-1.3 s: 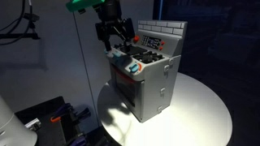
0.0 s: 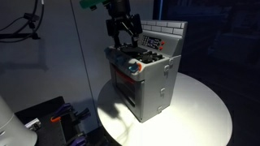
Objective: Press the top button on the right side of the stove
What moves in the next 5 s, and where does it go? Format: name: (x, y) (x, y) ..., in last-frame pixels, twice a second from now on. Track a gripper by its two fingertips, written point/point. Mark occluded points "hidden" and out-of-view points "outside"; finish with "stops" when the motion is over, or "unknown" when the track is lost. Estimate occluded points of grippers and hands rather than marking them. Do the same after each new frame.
black robot gripper: (118, 47)/(135, 47) (128, 46)/(143, 45) (138, 45)/(152, 45) (147, 44)/(160, 46) (153, 43)/(167, 46) (156, 42)/(170, 45) (158, 43)/(171, 45) (159, 42)/(173, 45) (160, 42)/(173, 45) stops

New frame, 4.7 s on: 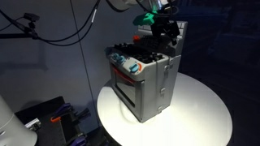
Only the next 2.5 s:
black robot gripper: (160, 42)/(174, 45) (161, 42)/(175, 45) (160, 42)/(174, 45) (151, 40)/(164, 42) (132, 36)/(145, 36) (112, 30)/(124, 30)

